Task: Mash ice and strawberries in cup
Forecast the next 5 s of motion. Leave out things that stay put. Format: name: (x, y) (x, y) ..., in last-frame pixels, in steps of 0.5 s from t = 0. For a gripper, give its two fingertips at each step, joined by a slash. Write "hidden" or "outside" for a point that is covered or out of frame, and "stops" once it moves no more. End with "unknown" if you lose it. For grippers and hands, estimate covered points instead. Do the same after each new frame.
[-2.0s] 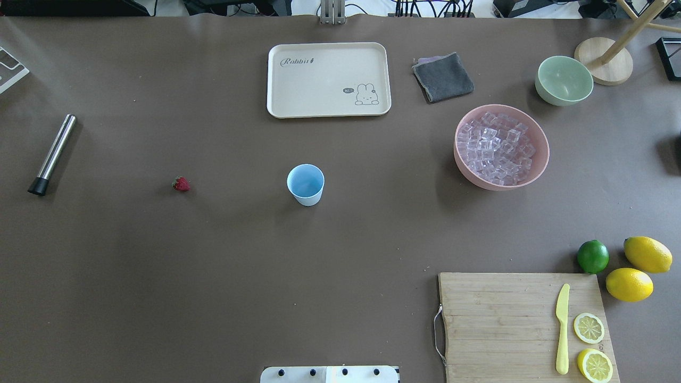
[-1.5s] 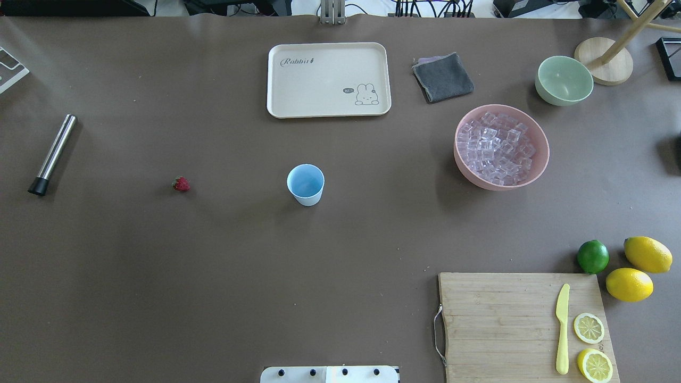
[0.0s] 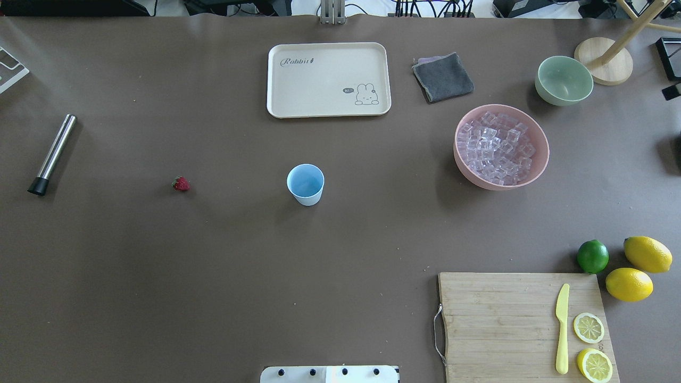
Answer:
robot's right gripper: (639, 92)/(671, 80) (518, 106)/(554, 95) (466, 131)/(498, 119) (469, 135)/(498, 125) (474, 137)/(500, 129) (481, 143)/(507, 135) (484, 144)/(504, 137) (489, 142)/(499, 139) (489, 142)/(500, 139) (489, 142)/(499, 139) (487, 136)/(497, 132)

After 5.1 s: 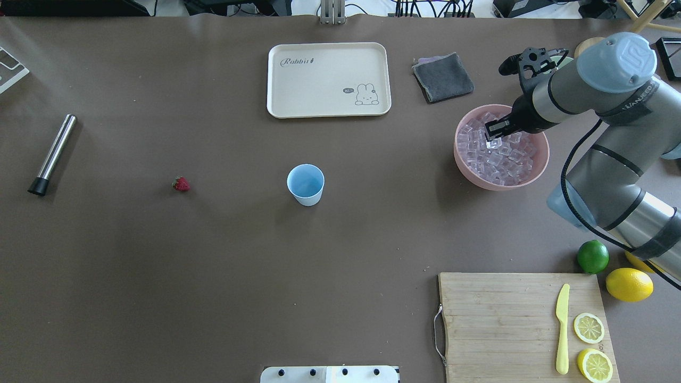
clear ice cube: (494, 141) (423, 150) (353, 159) (303, 165) hidden (306, 191) stops
robot's right gripper: (480, 131)/(492, 128) (389, 127)/(402, 126) (306, 143)/(319, 143) (297, 158)/(310, 158) (291, 161)/(316, 161) (317, 140)/(362, 136) (401, 148)/(442, 134) (459, 142)/(498, 125) (466, 148)/(496, 127) (479, 159)/(506, 139) (484, 163)/(510, 143)

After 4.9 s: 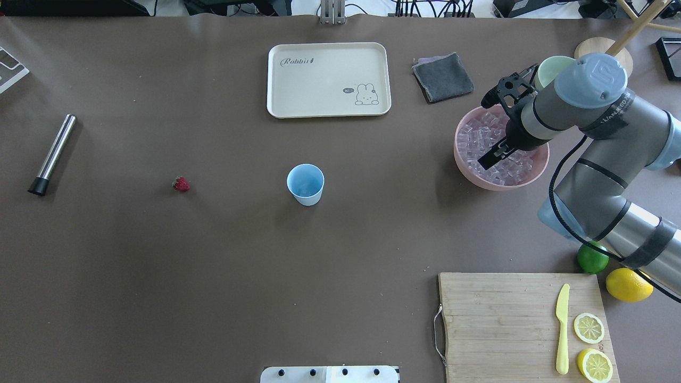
clear ice cube: (512, 172) (512, 172) (512, 172) (515, 172) (515, 172) (515, 172) (515, 172) (514, 174) (515, 174) (488, 161) (416, 135)
robot's right gripper: (483, 163)/(510, 143) (486, 162)/(508, 146) (487, 161)/(503, 149) (489, 159)/(501, 150) (492, 155)/(505, 146) (506, 151)/(521, 141) (505, 164)/(521, 153) (506, 170)/(521, 159) (510, 170)/(519, 164) (497, 156)/(507, 150) (397, 133)/(410, 130)

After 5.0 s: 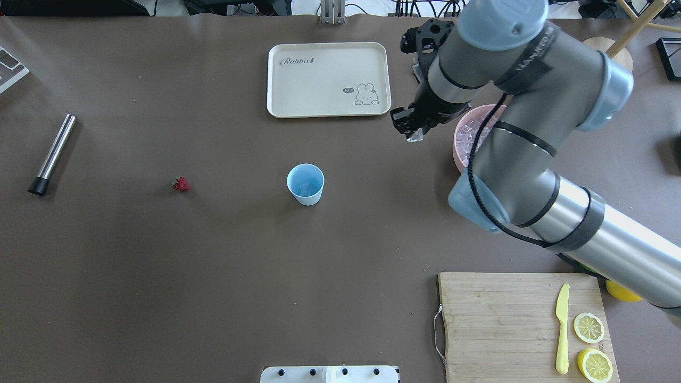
clear ice cube: (415, 135) (335, 144) (304, 157) (304, 182) (305, 188) stops
robot's left gripper: outside outside outside outside outside outside outside outside outside/(2, 80) stops
robot's right gripper: (396, 133)/(408, 130) (316, 138)/(329, 136) (293, 154)/(305, 152) (299, 162)/(311, 160) (306, 167)/(318, 165) (294, 156)/(332, 150) (360, 119)/(403, 112) (450, 143)/(486, 127) (479, 159)/(507, 142) (483, 167)/(511, 149) (479, 166)/(503, 152)

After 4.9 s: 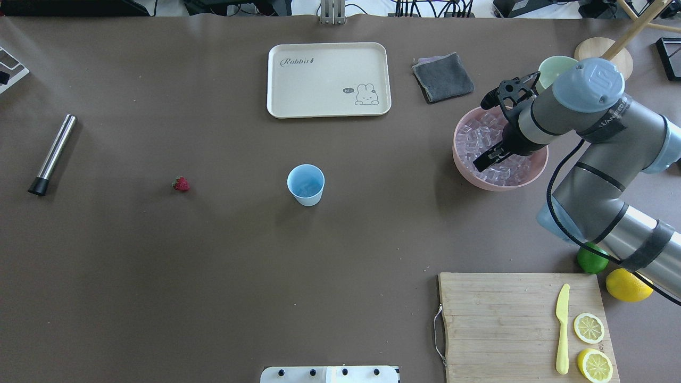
clear ice cube: (483, 139) (480, 140) (478, 141) (477, 141) (475, 142) (473, 143) (474, 143) (474, 142) (474, 129) hidden hidden
robot's left gripper: outside/(5, 79) outside/(7, 81) outside/(7, 82) outside/(6, 84) outside/(6, 85) outside/(9, 84) outside/(11, 84) outside/(13, 86) outside/(14, 87) outside/(15, 87) outside/(22, 88)
robot's right gripper: (479, 166)/(505, 151) (478, 165)/(499, 152) (488, 147)/(491, 146) (480, 141)/(488, 137) (465, 148)/(491, 137) (468, 150)/(492, 140) (473, 149)/(488, 142) (474, 146)/(482, 143) (473, 133)/(481, 130) (417, 125)/(427, 123) (322, 158)/(333, 157)

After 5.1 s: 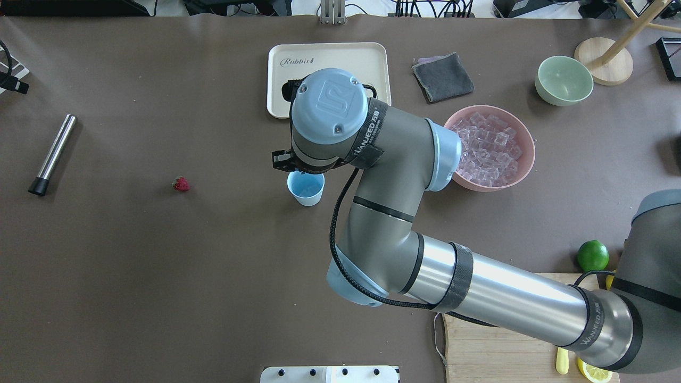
robot's left gripper: outside/(24, 89) outside/(26, 90) (4, 84)/(38, 95) (9, 83)/(43, 94) (16, 78)/(50, 88) (73, 97)/(107, 109) (142, 146)/(176, 156) (163, 172)/(197, 180) (161, 178)/(195, 186) (170, 182)/(189, 186) (180, 178)/(193, 181)
robot's right gripper: (305, 167)/(316, 166) (295, 184)/(306, 183) (302, 184)/(312, 183) (305, 182)/(315, 181) (296, 172)/(329, 171) (354, 139)/(397, 135) (480, 110)/(522, 101) (521, 101)/(562, 91) (518, 99)/(558, 87) (523, 100)/(562, 87) (525, 101)/(564, 88)

